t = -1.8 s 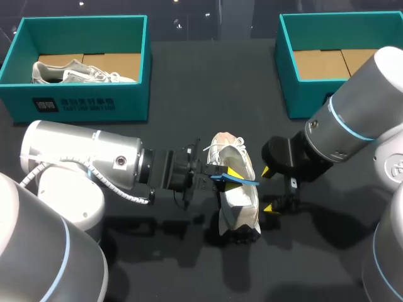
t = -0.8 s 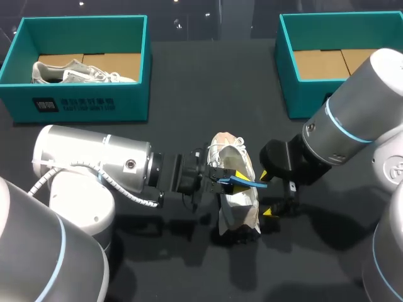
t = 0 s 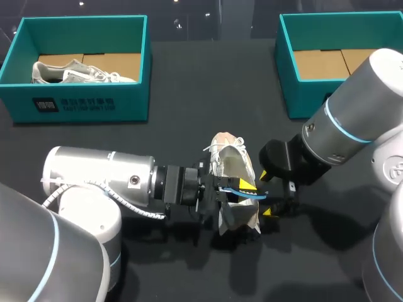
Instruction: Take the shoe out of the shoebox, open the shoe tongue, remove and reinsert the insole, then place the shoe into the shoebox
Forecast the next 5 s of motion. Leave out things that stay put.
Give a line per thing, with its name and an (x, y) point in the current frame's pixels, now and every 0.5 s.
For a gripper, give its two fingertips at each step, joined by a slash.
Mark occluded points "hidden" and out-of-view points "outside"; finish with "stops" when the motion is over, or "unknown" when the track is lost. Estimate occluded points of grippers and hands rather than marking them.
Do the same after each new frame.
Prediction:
robot's left gripper: (255, 192)/(255, 195) (254, 200)/(254, 202) (257, 196)/(257, 199) (256, 193)/(256, 196) (254, 191)/(254, 193) (251, 191)/(251, 193) (247, 187)/(247, 190) (247, 186)/(247, 188) (249, 179)/(249, 192) (253, 181)/(254, 194) (251, 190)/(251, 193)

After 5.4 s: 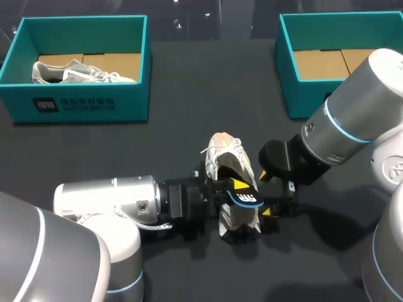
black and blue insole: (238, 187) (238, 185) (239, 183) (240, 181) (240, 180) (238, 180) stops
robot's left gripper: (248, 189)/(248, 191) (247, 184)/(247, 186) (251, 178)/(251, 192) (251, 192)/(251, 194) (248, 187)/(247, 189) (251, 184)/(251, 191) (249, 187)/(248, 197) (247, 190)/(247, 192) (252, 185)/(251, 194) (250, 191)/(249, 199) (249, 191)/(249, 193)

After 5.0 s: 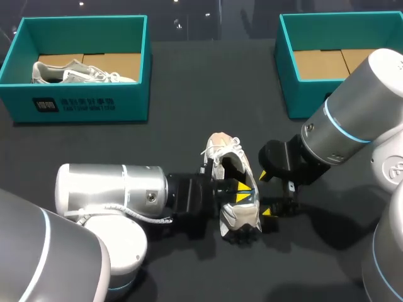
robot's left gripper: (249, 191)/(249, 193) (250, 183)/(249, 194) (245, 190)/(243, 201) (250, 193)/(246, 205) (245, 190)/(239, 201) (230, 190)/(222, 200) (209, 180)/(202, 186) (195, 170)/(195, 170) (204, 175)/(204, 175) (219, 172)/(219, 172) (224, 178)/(224, 178)
robot's right gripper: (266, 216)/(263, 184) (266, 216)/(263, 184) (266, 216)/(263, 184) (266, 216)/(263, 184) (267, 215)/(264, 184) (287, 207)/(283, 176) (309, 205)/(303, 173) (313, 206)/(306, 174) (344, 203)/(337, 171) (354, 206)/(346, 173) (354, 206)/(346, 173)

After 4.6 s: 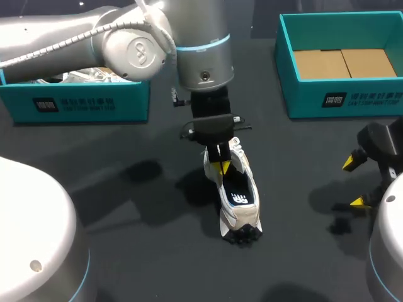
robot's left gripper: (222, 172)/(222, 172) (224, 182)/(224, 182) (227, 196)/(226, 196) (228, 202)/(228, 202) (239, 203)/(239, 203) (240, 215)/(240, 215) (247, 216)/(247, 216) (245, 215)/(245, 215) (238, 198)/(238, 198) (244, 193)/(237, 193) (247, 189)/(236, 189)

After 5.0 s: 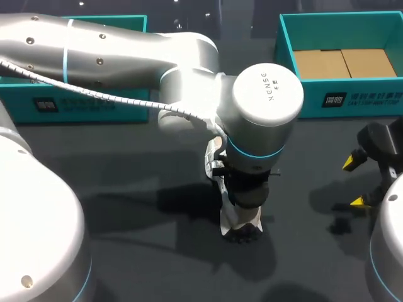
robot's left gripper: (247, 189)/(236, 189) (249, 186)/(227, 187) (250, 181)/(221, 184) (244, 177)/(221, 183) (249, 172)/(220, 180) (249, 163)/(218, 172) (241, 142)/(214, 151) (226, 119)/(214, 122) (233, 139)/(222, 142) (235, 168)/(224, 172) (241, 165)/(229, 168)

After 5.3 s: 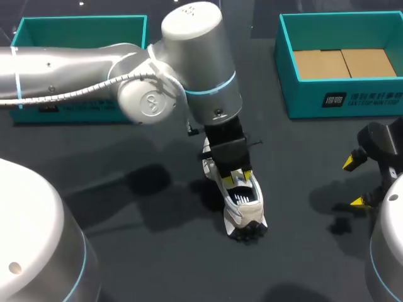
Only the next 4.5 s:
robot's left gripper: (244, 178)/(233, 182) (245, 173)/(231, 178) (251, 154)/(216, 169) (246, 150)/(219, 175) (241, 162)/(231, 193) (239, 163)/(238, 196) (241, 185)/(252, 220) (245, 201)/(256, 232) (247, 210)/(256, 239) (248, 215)/(255, 237)

